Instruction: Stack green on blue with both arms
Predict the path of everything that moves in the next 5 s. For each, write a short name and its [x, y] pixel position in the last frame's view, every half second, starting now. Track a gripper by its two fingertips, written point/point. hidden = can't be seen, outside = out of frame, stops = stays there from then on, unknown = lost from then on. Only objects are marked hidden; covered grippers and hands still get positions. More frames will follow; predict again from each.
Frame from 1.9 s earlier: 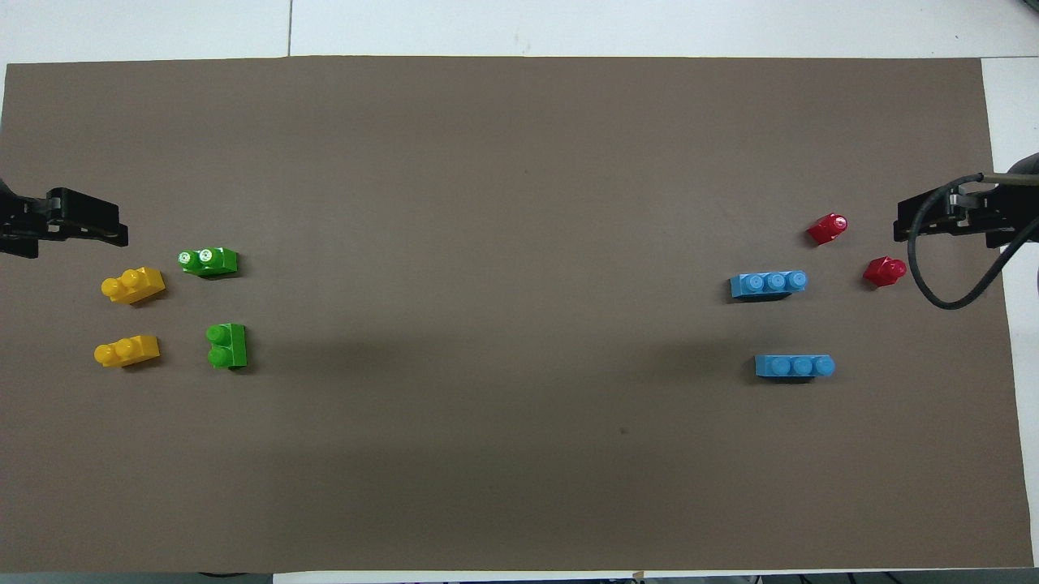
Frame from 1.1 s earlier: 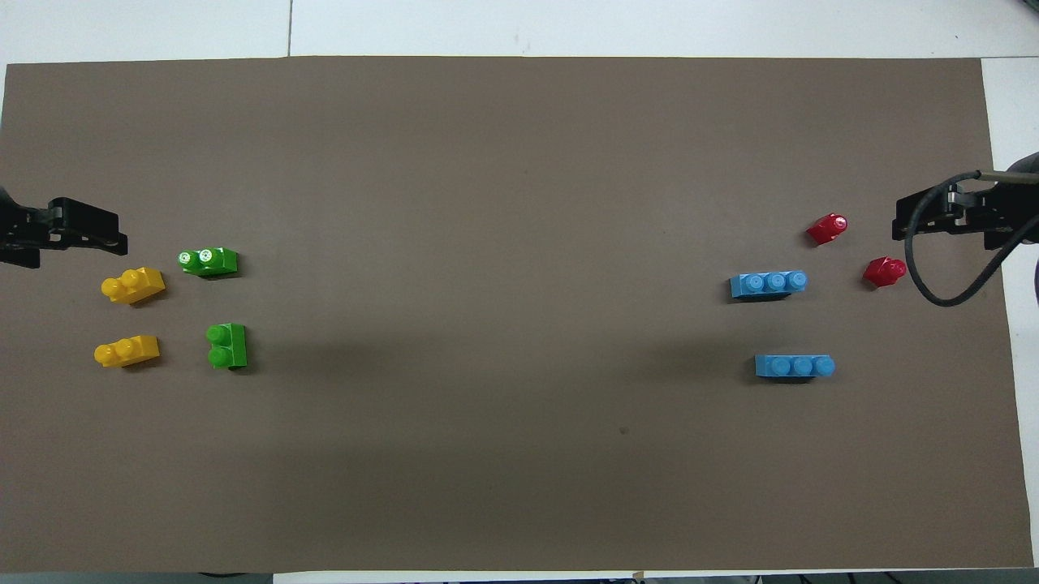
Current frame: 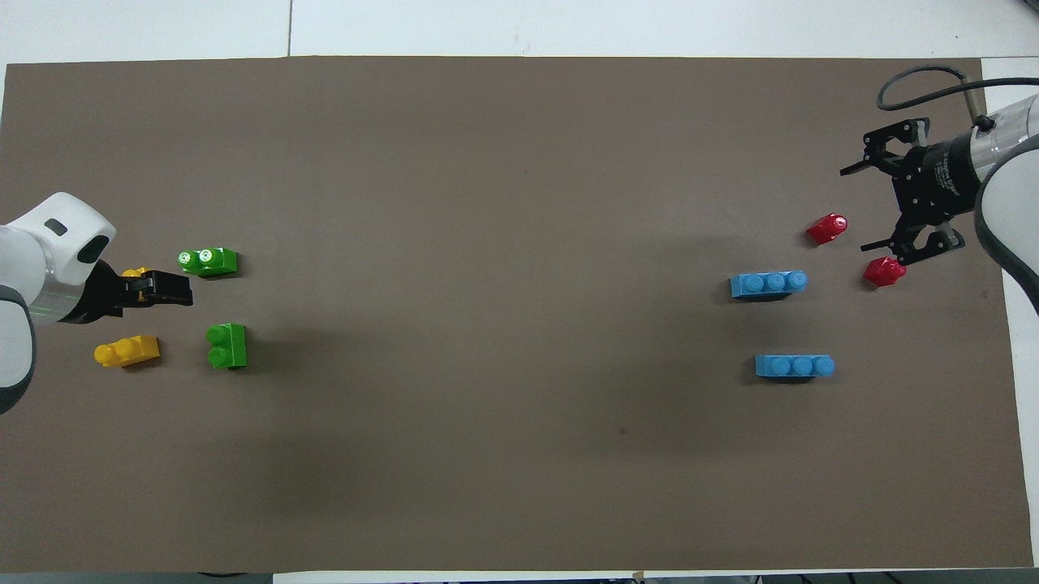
green two-stud brick: [227, 346] [227, 346] [227, 346] [227, 346] [227, 346] [230, 344] [188, 324] [168, 316] [164, 315] [175, 308] [193, 292]
long blue brick: [768, 284] [768, 284] [768, 284] [768, 284] [768, 284] [768, 284] [765, 276] [755, 260] [690, 233] [550, 246] [496, 257]
robot's left gripper: [185, 294]/[119, 306] [220, 307]/[157, 316] [243, 325]/[189, 332] [251, 335]/[198, 341] [253, 341]/[203, 347] [243, 344]/[220, 347] [202, 311]/[178, 318] [183, 305]/[158, 317] [172, 299]/[148, 314] [186, 295]/[166, 314] [198, 279]/[184, 302]
robot's right gripper: [866, 243]/[847, 174] [835, 267]/[819, 205] [810, 280]/[795, 221] [796, 295]/[776, 241] [786, 299]/[770, 245] [796, 300]/[783, 245] [788, 289]/[781, 254] [784, 277]/[780, 257] [706, 231]/[704, 209] [552, 243]/[551, 220] [523, 268]/[525, 247]

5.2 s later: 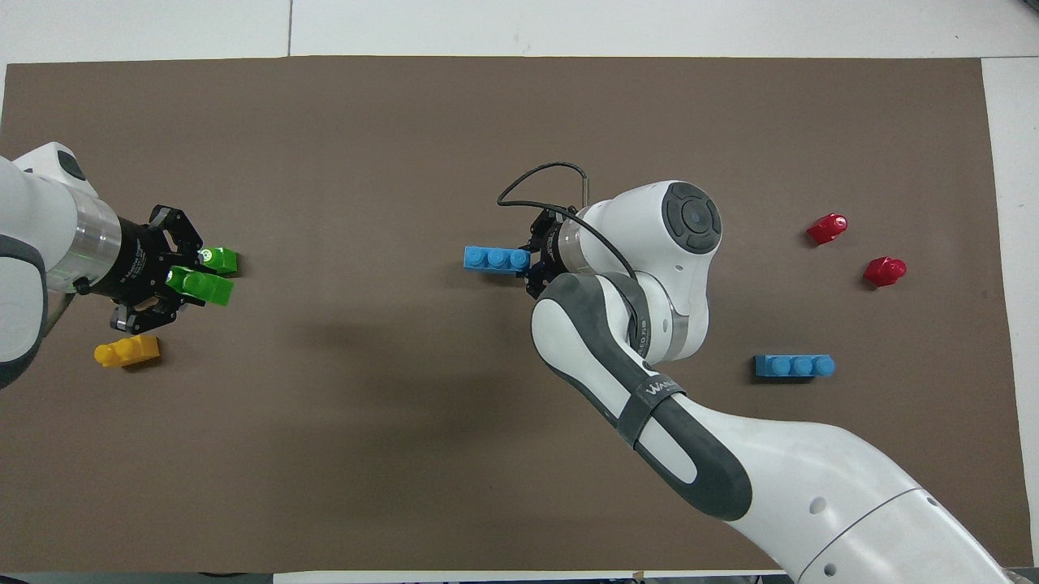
green two-stud brick: [200, 286] [270, 270] [346, 265] [416, 268] [459, 257] [482, 263] [485, 270] stops
robot's left gripper: [207, 271]/[197, 296] [271, 257]/[271, 283] [361, 260]/[366, 285] [425, 266]/[429, 290] [458, 244]/[462, 267] [486, 251]/[488, 274] [487, 260]/[487, 282] stops

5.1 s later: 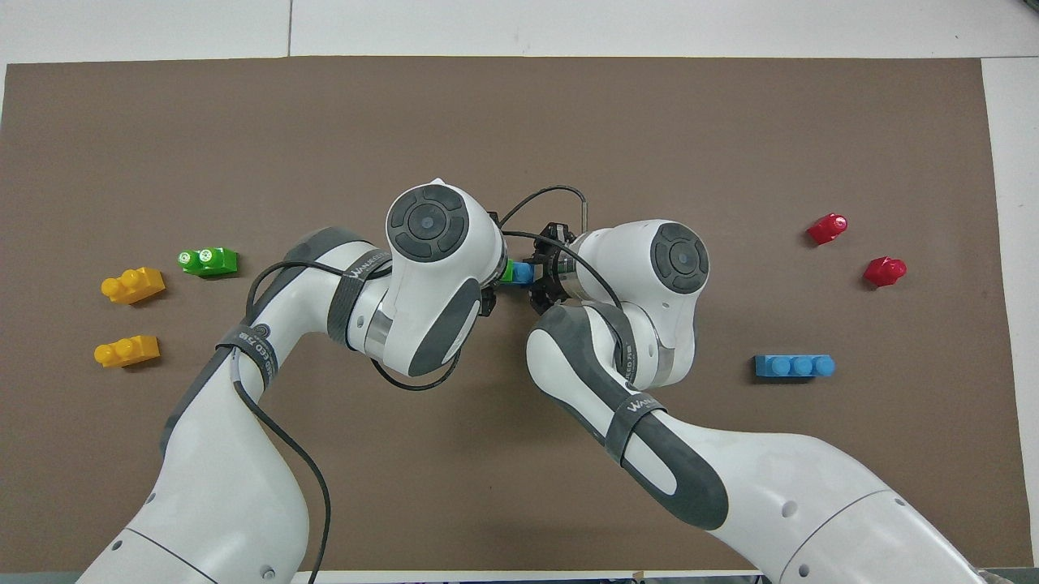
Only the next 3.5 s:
robot's left gripper: [494, 258]/[492, 282] [481, 234]/[476, 293] [354, 199]/[350, 270] [133, 205]/[102, 282] [78, 252]/[7, 296] [113, 263]/[35, 293] [118, 282]/[33, 296] [142, 268]/[56, 278]
robot's right gripper: [527, 283]/[528, 263] [545, 296]/[550, 244] [567, 262]/[572, 206] [654, 223]/[623, 174] [772, 194]/[712, 177] [838, 193]/[769, 188] [901, 216]/[823, 208] [953, 227]/[870, 215]

